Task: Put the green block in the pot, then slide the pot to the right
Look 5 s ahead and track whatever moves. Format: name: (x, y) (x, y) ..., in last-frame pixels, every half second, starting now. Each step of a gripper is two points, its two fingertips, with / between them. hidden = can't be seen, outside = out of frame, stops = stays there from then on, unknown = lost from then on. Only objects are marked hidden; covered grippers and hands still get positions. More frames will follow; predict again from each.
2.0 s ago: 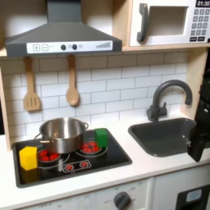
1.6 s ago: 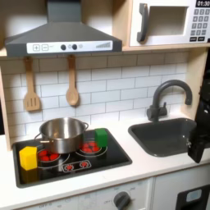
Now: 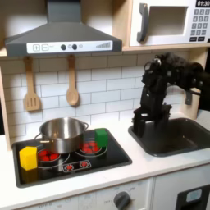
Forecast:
steel pot: (62, 135) (62, 135) (62, 135) (62, 135) (62, 135) (62, 135) (62, 135) (62, 135) (62, 134) (62, 131) (62, 130)
gripper: (139, 135)/(155, 131) (124, 131)/(140, 127) (111, 127)/(126, 124) (104, 125)/(120, 122) (98, 127)/(113, 124) (93, 129)/(108, 126) (92, 133)/(107, 130) (91, 139)/(106, 136) (91, 140)/(106, 138) (92, 144)/(107, 141) (95, 144)/(104, 142)

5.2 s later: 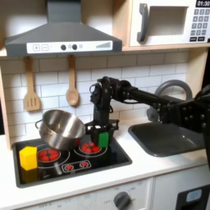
green block: (103, 139) (105, 136) (108, 133) (109, 127) (102, 121) (93, 116) (81, 114) (70, 114) (61, 118) (56, 121) (55, 121)
steel pot: (62, 130) (56, 133) (52, 135) stops
gripper: (96, 144)/(104, 143) (99, 143)/(106, 142) (101, 136)/(109, 135) (101, 130)/(109, 128) (94, 126)/(102, 125) (84, 119)/(93, 117) (72, 115)/(81, 114) (60, 116)/(68, 114) (50, 119)/(58, 117) (46, 124)/(55, 122) (45, 123)/(54, 122)

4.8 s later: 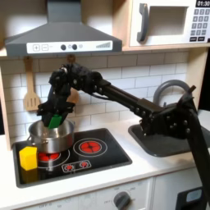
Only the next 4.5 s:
green block: (55, 121) (54, 124) (44, 134) (45, 134) (47, 134) (61, 133) (73, 133) (82, 132) (92, 133) (97, 134)
steel pot: (52, 135) (52, 135) (52, 135) (52, 135) (54, 135) (67, 134) (78, 134) (88, 134) (97, 135) (103, 135)
gripper: (46, 122)/(54, 121) (45, 123)/(56, 122) (43, 125)/(59, 123) (45, 131)/(61, 129) (51, 135)/(67, 133) (63, 136)/(79, 134) (74, 135)/(90, 133) (84, 134)/(100, 133) (94, 134)/(110, 133) (101, 135)/(117, 134)

